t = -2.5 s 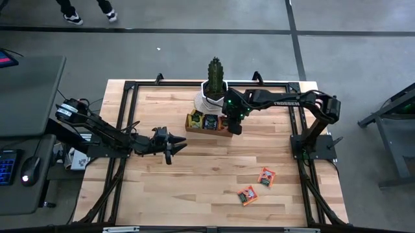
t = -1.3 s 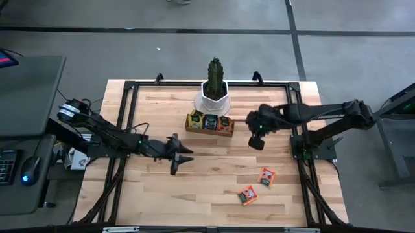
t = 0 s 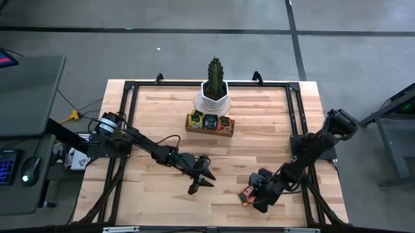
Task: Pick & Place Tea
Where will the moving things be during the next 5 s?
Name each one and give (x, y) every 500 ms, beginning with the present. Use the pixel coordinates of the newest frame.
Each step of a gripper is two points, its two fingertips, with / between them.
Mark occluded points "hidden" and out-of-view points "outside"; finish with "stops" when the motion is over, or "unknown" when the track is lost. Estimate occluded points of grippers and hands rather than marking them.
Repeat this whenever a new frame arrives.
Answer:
orange tea bag: (248, 195) (239, 189) (231, 183) (224, 178) (225, 177) (226, 176) (226, 176) (226, 178) (225, 180) hidden (231, 156)
robot's left gripper: (215, 181)/(214, 187) (215, 184)/(213, 189) (210, 183)/(210, 188) (212, 176)/(214, 181) (219, 177)/(221, 181) (221, 179)/(223, 182) (221, 180)/(221, 180) (220, 179)/(220, 179) (220, 177)/(220, 177) (222, 164)/(222, 164) (224, 152)/(224, 152)
robot's right gripper: (250, 194)/(250, 194) (247, 201)/(247, 201) (231, 186)/(231, 186) (227, 181)/(227, 181) (224, 180)/(224, 180) (224, 182)/(224, 182) (224, 183)/(224, 183) (230, 180)/(230, 180) (250, 171)/(250, 171) (259, 170)/(259, 170) (259, 169)/(259, 169)

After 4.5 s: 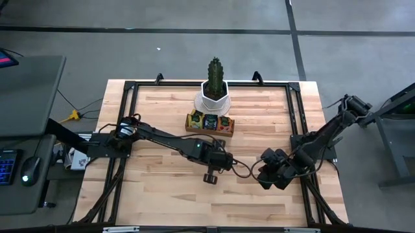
orange tea bag: hidden (231, 156) (237, 141) (242, 126) (242, 118) (235, 118) (228, 121) (225, 123) stops
robot's left gripper: (222, 164)/(222, 164) (224, 152)/(224, 152) (237, 128)/(237, 128) (243, 118)/(243, 118) (244, 110)/(244, 110) (236, 109)/(236, 109) (226, 116)/(226, 116) (227, 119)/(227, 119) (225, 120)/(225, 120) (225, 114)/(226, 119) (230, 122)/(230, 126)
robot's right gripper: (259, 170)/(259, 170) (259, 169)/(259, 169) (262, 173)/(262, 173) (262, 172)/(262, 172) (261, 172)/(261, 172) (261, 172)/(261, 172) (261, 172)/(261, 172) (261, 172)/(261, 172) (261, 172)/(261, 172) (261, 172)/(261, 172) (272, 177)/(272, 177)

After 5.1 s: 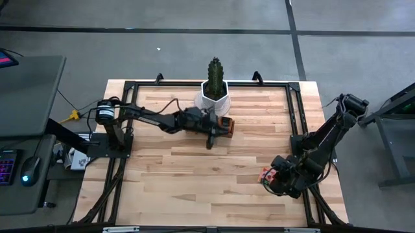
orange tea bag: (267, 177) (267, 177) (261, 177) (251, 176) (230, 170) (226, 160) stops
robot's left gripper: (230, 130)/(230, 132) (229, 157)/(229, 157) (222, 168)/(222, 168) (217, 170)/(217, 170) (211, 168)/(211, 168) (209, 162)/(212, 165) (214, 161)/(218, 165) (214, 161)/(218, 164) (214, 161)/(218, 164) (215, 160)/(219, 163) (217, 159)/(221, 161)
robot's right gripper: (273, 176)/(273, 176) (272, 178)/(272, 178) (270, 178)/(270, 178) (253, 176)/(253, 176) (232, 168)/(232, 168) (227, 161)/(227, 161) (227, 163)/(227, 163) (229, 164)/(229, 164) (231, 160)/(231, 160) stops

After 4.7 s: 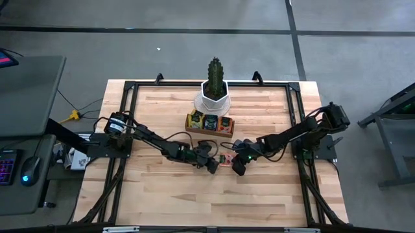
orange tea bag: (226, 159) (227, 159) (227, 159) (227, 159) (227, 160) (227, 160) (229, 160) (230, 155) (229, 137) (222, 121) (223, 121)
robot's left gripper: (215, 160)/(219, 163) (221, 159)/(226, 161) (221, 158)/(225, 160) (220, 158)/(225, 161) (220, 158)/(225, 160) (221, 158)/(222, 159) (222, 158)/(222, 158) (224, 153)/(224, 153) (227, 139)/(227, 139) (218, 115)/(218, 115) (221, 118)/(221, 118)
robot's right gripper: (233, 161)/(233, 161) (233, 162)/(233, 162) (233, 162)/(233, 162) (232, 162)/(232, 162) (230, 162)/(230, 162) (230, 162)/(230, 162) (229, 160)/(229, 160) (240, 147)/(240, 147) (249, 144)/(249, 144) stops

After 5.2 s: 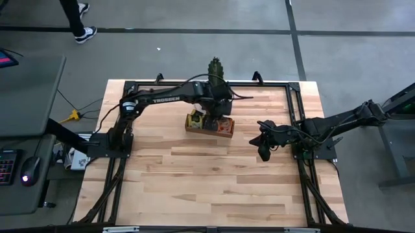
robot's left gripper: (222, 119)/(222, 119) (225, 119)/(225, 119) (223, 120)/(223, 120) (221, 123)/(221, 123) (223, 119)/(223, 121) (226, 111)/(225, 117) (221, 107)/(221, 107) (208, 121)/(208, 121) (185, 120)/(185, 120) (171, 120)/(171, 120) (169, 117)/(169, 117)
robot's right gripper: (249, 142)/(249, 142) (249, 141)/(249, 141) (249, 141)/(249, 141) (249, 141)/(249, 141) (250, 142)/(250, 142) (251, 141)/(251, 141) (261, 134)/(261, 134) (267, 134)/(267, 134) (270, 124)/(270, 124) (275, 111)/(275, 111) (273, 109)/(273, 109)

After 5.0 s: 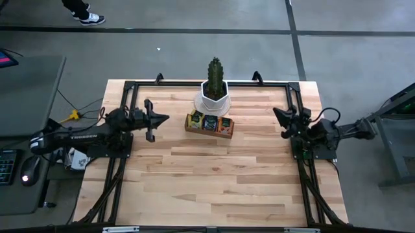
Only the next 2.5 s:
robot's left gripper: (169, 117)/(169, 117) (171, 118)/(171, 118) (169, 119)/(169, 119) (170, 122)/(170, 122) (170, 131)/(170, 131) (171, 133)/(171, 133)
robot's right gripper: (273, 109)/(273, 109) (262, 118)/(262, 118) stops

